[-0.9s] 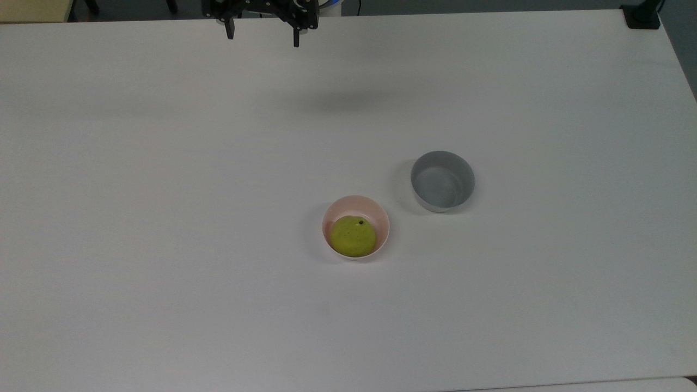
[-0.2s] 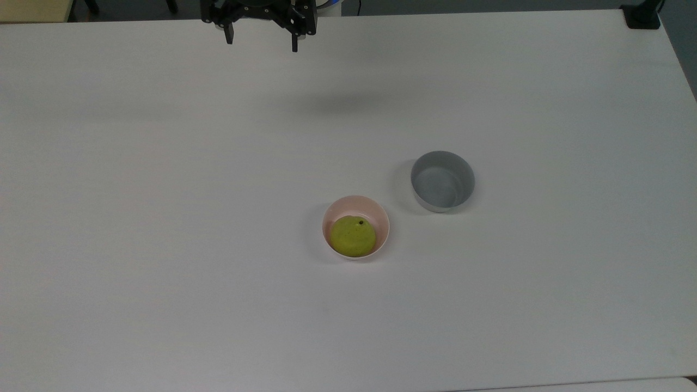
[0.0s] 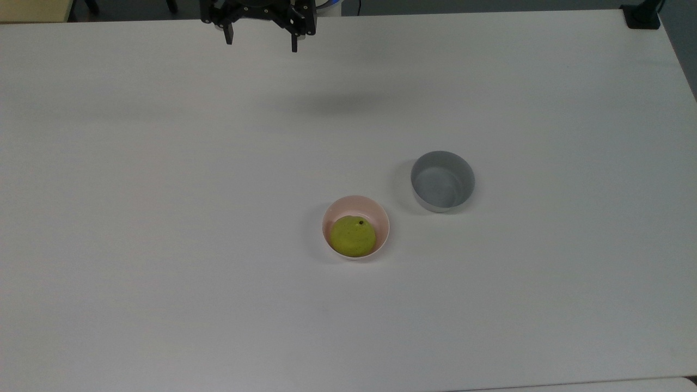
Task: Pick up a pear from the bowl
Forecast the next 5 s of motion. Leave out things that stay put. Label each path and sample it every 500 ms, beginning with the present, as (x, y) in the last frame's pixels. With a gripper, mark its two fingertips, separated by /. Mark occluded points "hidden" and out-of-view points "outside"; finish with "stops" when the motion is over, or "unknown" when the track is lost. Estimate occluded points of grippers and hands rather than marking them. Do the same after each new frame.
green pear: (353, 236) (353, 236) (353, 236) (353, 236) (353, 236) (354, 236) (355, 237) (357, 239) (357, 237) (345, 223) (263, 225)
gripper: (233, 41)/(292, 48) (246, 84)/(306, 83) (291, 151)/(346, 145) (318, 206)/(369, 198) (327, 223)/(374, 215) (336, 232)/(378, 224) (337, 234)/(378, 226) (339, 236)/(375, 229) (339, 237)/(376, 230) (322, 218)/(362, 213) (239, 215)/(281, 215)

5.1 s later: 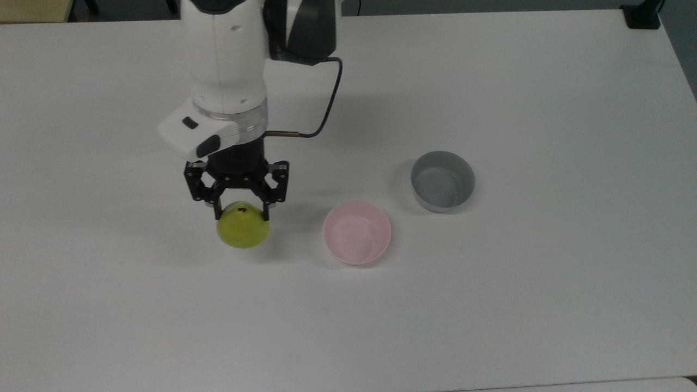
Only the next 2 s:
green pear: (243, 225) (233, 254) (236, 261) stops
gripper: (221, 215)/(264, 216) (211, 246)/(250, 247) (210, 251)/(255, 252) (223, 200)/(278, 201) (255, 82)/(314, 86)

